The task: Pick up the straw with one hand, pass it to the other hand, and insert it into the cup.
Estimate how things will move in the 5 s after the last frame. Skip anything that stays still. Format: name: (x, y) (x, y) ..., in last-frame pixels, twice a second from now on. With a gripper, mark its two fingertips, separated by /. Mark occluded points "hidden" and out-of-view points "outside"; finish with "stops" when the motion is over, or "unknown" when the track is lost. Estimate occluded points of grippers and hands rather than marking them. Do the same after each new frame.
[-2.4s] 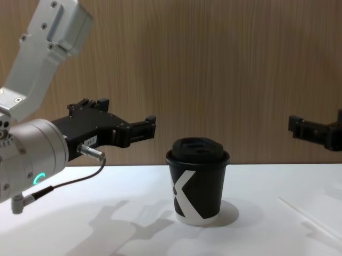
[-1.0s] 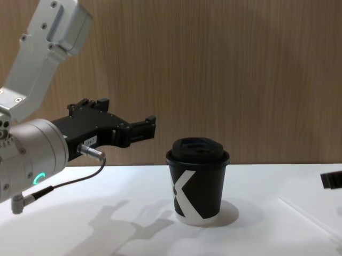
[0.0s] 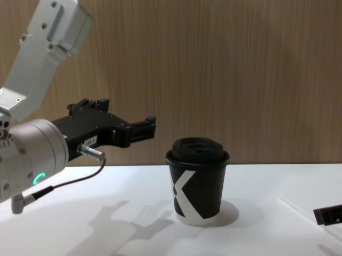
white straw: (330, 230) (330, 230) (330, 230) (330, 230) (330, 230) (330, 230) (330, 230) (330, 229) (331, 230) (332, 210) (317, 150)
left gripper: (152, 127)/(105, 105) (152, 127)/(105, 105) (152, 127)/(105, 105) (152, 127)/(105, 105) (152, 127)/(105, 105) (152, 127)/(105, 105) (152, 127)/(105, 105) (152, 127)/(105, 105) (152, 127)/(105, 105) (152, 127)/(105, 105) (158, 110)/(112, 90)
right gripper: (317, 217)/(341, 205) (313, 222)/(341, 211) (312, 227)/(341, 216) (313, 231)/(341, 220) (313, 234)/(341, 222) (320, 233)/(341, 224) (328, 232)/(341, 226) (340, 230)/(341, 228) (341, 233)/(341, 231) (341, 211)/(341, 210) (324, 150)/(327, 150)

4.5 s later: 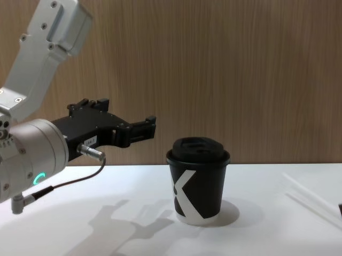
white straw: (332, 210) (317, 150) (301, 91) (284, 57) (269, 34) (262, 33) (257, 41) (253, 48) (248, 54) (244, 60) (240, 65)
left gripper: (152, 127)/(105, 105) (158, 110)/(112, 90) (165, 94)/(119, 75) (176, 52)/(130, 45) (186, 17)/(142, 24) (194, 0)/(156, 19) (204, 0)/(167, 24) (213, 0)/(178, 30) (221, 0)/(189, 33) (222, 0)/(199, 27) (222, 0)/(206, 21)
right gripper: (341, 211)/(341, 210) (324, 150)/(327, 150) (307, 90)/(312, 91) (284, 47)/(289, 50) (268, 20)/(272, 23) (261, 18)/(265, 22) (257, 24)/(260, 29) (252, 31)/(256, 35) (248, 38)/(251, 42) (243, 44)/(247, 48) (239, 50)/(242, 54)

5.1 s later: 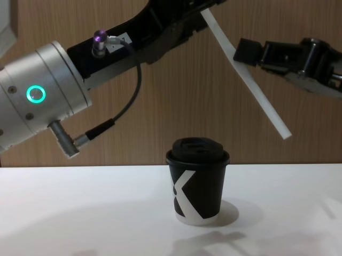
white straw: (239, 66) (237, 67) (233, 68) (223, 72) (202, 55) (172, 26) (157, 21) (163, 33) (169, 45) (184, 58) (192, 66)
left gripper: (222, 0)/(205, 19) (216, 2)/(205, 13) (203, 8)/(198, 15) (197, 11)/(194, 16) (182, 0)/(179, 1) (156, 0)/(153, 0) (144, 0)/(142, 0) (155, 0)/(152, 0) (166, 0)/(162, 0) (182, 9)/(178, 10) (192, 19)/(188, 19)
right gripper: (238, 51)/(242, 55) (237, 55)/(241, 58) (236, 58)/(240, 61) (228, 54)/(237, 64) (222, 51)/(242, 70) (223, 55)/(247, 76) (223, 62)/(248, 82) (223, 64)/(248, 83) stops

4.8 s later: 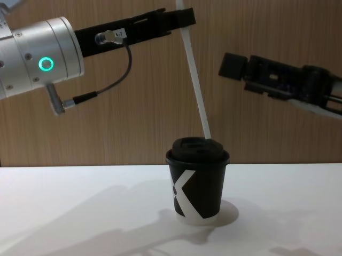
white straw: (192, 65) (193, 69) (190, 69) (187, 70) (187, 71) (188, 73) (188, 74) (188, 75) (189, 81) (190, 90) (194, 118)
left gripper: (191, 16)/(187, 17) (193, 22)/(189, 23) (190, 24)/(186, 25) (187, 27)/(184, 27) (188, 31)/(184, 31) (189, 35)/(185, 35) (189, 40)/(185, 40) (189, 45)/(185, 45) (191, 52)/(188, 53) (192, 61)/(189, 61) (198, 67)/(185, 69)

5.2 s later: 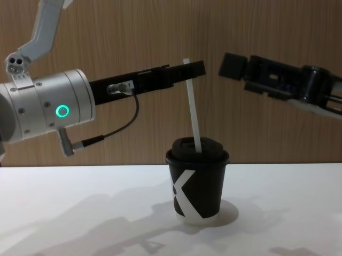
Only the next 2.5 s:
left gripper: (201, 68)/(182, 71) (202, 54)/(160, 60) (199, 33)/(156, 40) (198, 23)/(154, 30) (198, 20)/(153, 27) (198, 19)/(153, 27)

